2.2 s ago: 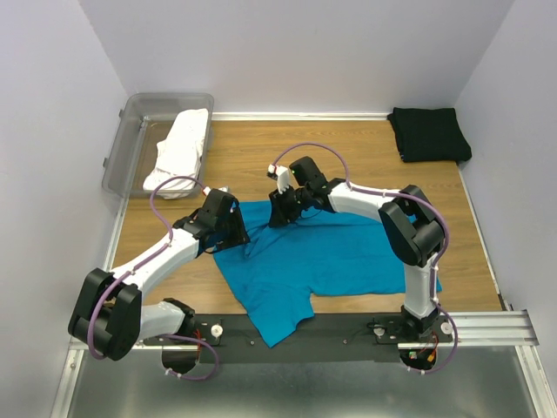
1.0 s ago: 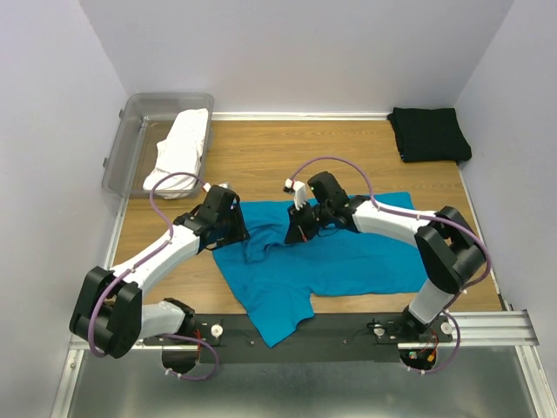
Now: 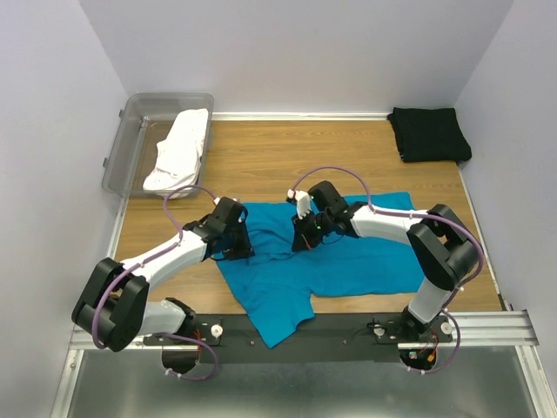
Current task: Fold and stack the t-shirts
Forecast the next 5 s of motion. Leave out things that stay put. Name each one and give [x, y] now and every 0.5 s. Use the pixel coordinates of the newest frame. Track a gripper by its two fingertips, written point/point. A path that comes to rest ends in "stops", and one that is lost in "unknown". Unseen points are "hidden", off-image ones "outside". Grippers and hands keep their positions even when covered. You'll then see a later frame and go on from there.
teal t-shirt: [323, 257] [323, 257] [323, 257] [323, 258] [323, 259] [323, 259] [323, 259] [323, 251] [328, 238] stops
robot's left gripper: [249, 255]/[254, 253] [251, 253]/[251, 253] [251, 271]/[251, 271] [251, 272]/[251, 272] [251, 279]/[255, 278] [241, 232]/[257, 227] [235, 211]/[247, 208] [230, 204]/[242, 200] [234, 192]/[249, 188] [235, 188]/[250, 184] [241, 204]/[251, 201]
robot's right gripper: [292, 249]/[292, 249] [294, 245]/[294, 245] [295, 244]/[295, 244] [299, 245]/[299, 245] [308, 248]/[310, 247] [366, 198]/[374, 199] [406, 194]/[411, 198] [413, 196]/[413, 196] [423, 189]/[423, 189] [421, 187]/[425, 190] [416, 197]/[418, 198]

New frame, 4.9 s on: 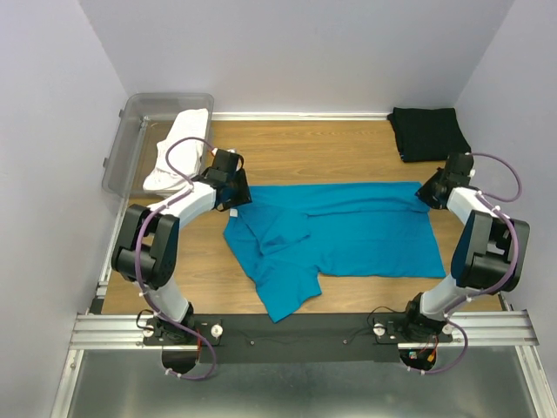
robot's left gripper: [240, 203]/[250, 200] [241, 207]/[249, 205] [236, 208]/[254, 204] [246, 240]/[262, 238] [252, 255]/[266, 251] [254, 255]/[268, 251] [255, 253]/[268, 250] [258, 257]/[265, 254] [263, 257]/[263, 257] [263, 267]/[266, 267] [257, 248]/[270, 246]
robot's right gripper: [418, 195]/[419, 196] [424, 205]/[426, 207] [409, 191]/[418, 198] [331, 210]/[339, 214] [303, 230]/[311, 234] [303, 236]/[304, 236] [306, 236]/[306, 236] [307, 239]/[307, 239] [308, 241]/[308, 241] [311, 240]/[313, 241] [326, 218]/[336, 219]

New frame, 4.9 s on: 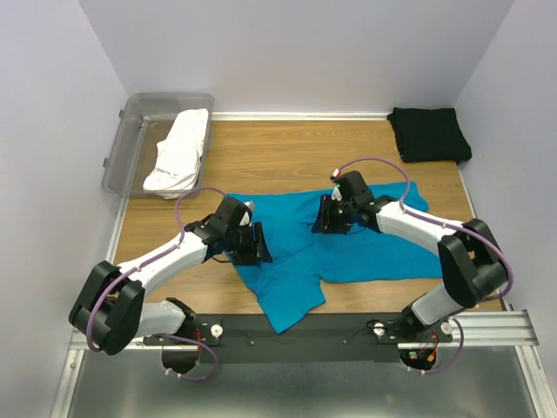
teal t-shirt: [330, 244] [330, 244] [329, 237] [332, 218] stops
robot's left gripper: [258, 262]/[271, 260] [247, 214]/[259, 210] [242, 198]/[252, 194] [243, 176]/[256, 172] [226, 202]/[242, 198] [239, 238]/[252, 236] [244, 242]/[255, 240] [248, 241]/[248, 241] [246, 243]/[246, 243] stops
robot's right gripper: [313, 230]/[322, 231] [379, 199]/[392, 205] [405, 189]/[414, 198] [409, 172]/[420, 184] [402, 181]/[419, 196] [403, 220]/[422, 233] [403, 226]/[422, 239] [406, 228]/[425, 242] [414, 242]/[429, 253] [430, 252]/[438, 259] [433, 255]/[438, 260]

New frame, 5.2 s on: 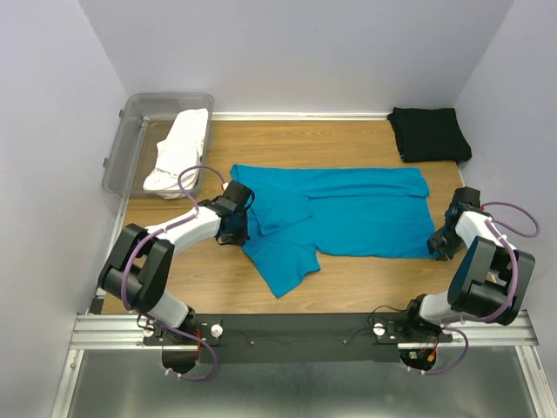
teal t-shirt: [330, 219] [328, 219] [324, 215] [318, 205] [313, 202] [313, 202] [313, 202] [313, 202] [314, 201] [314, 200] [319, 196]
robot's left gripper: [243, 243]/[243, 243] [240, 244]/[240, 244] [235, 233]/[235, 233] [228, 214]/[228, 214] [229, 204]/[229, 204] [227, 202]/[233, 201] [220, 203]/[239, 199] [244, 239]/[258, 237] [253, 247]/[263, 245] [261, 245]/[261, 245] [257, 189]/[257, 189]
robot's right gripper: [433, 254]/[438, 259] [433, 251]/[433, 251] [442, 238]/[442, 238] [438, 214]/[438, 214] [428, 204]/[428, 204] [417, 197]/[422, 201] [386, 171]/[406, 180] [313, 220]/[325, 223] [298, 226]/[308, 229] [302, 232]/[302, 232] [292, 189]/[292, 189]

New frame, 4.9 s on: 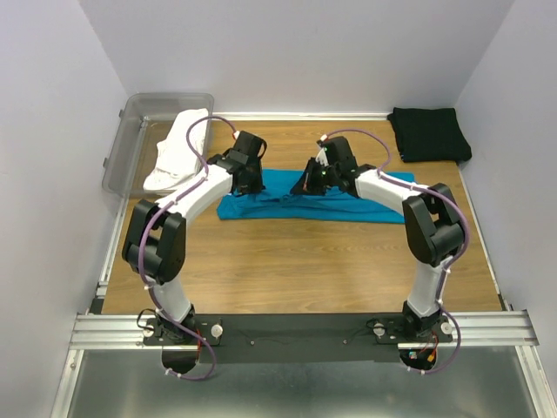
robot's left gripper: [259, 192]/[259, 192] [259, 166]/[259, 166] [260, 170]/[260, 170] [257, 178]/[257, 178] [254, 183]/[254, 183] [253, 186]/[255, 186] [251, 174]/[256, 174] [256, 183]/[256, 183] [249, 182]/[253, 181] [240, 194]/[243, 194] [238, 207]/[240, 207]
robot's right gripper: [292, 192]/[292, 192] [295, 181]/[295, 181] [301, 181]/[301, 181] [301, 182]/[301, 182] [300, 183]/[300, 183] [299, 189]/[302, 190] [298, 173]/[302, 175] [292, 181]/[293, 181] [312, 178]/[314, 179] [336, 194]/[339, 195] [354, 198]/[357, 199]

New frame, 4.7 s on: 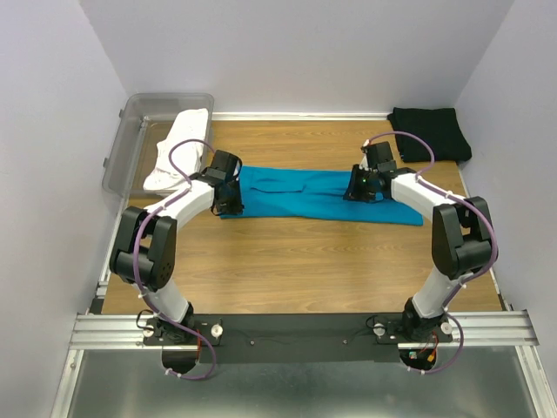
robot's left gripper: [239, 212]/[241, 212] [237, 210]/[239, 210] [237, 207]/[239, 207] [232, 202]/[233, 202] [228, 202]/[228, 202] [239, 185]/[246, 183] [265, 187]/[267, 187] [248, 198]/[251, 197] [240, 205]/[242, 204] [246, 202]/[248, 201] [253, 205]/[255, 205]
robot's right gripper: [345, 198]/[348, 198] [367, 188]/[369, 189] [400, 178]/[402, 180] [402, 191]/[403, 193] [417, 200]/[417, 203] [385, 187]/[393, 193] [356, 213]/[365, 216] [290, 201]/[295, 203] [285, 213]/[289, 215] [327, 195]/[334, 196] [353, 218]/[361, 218]

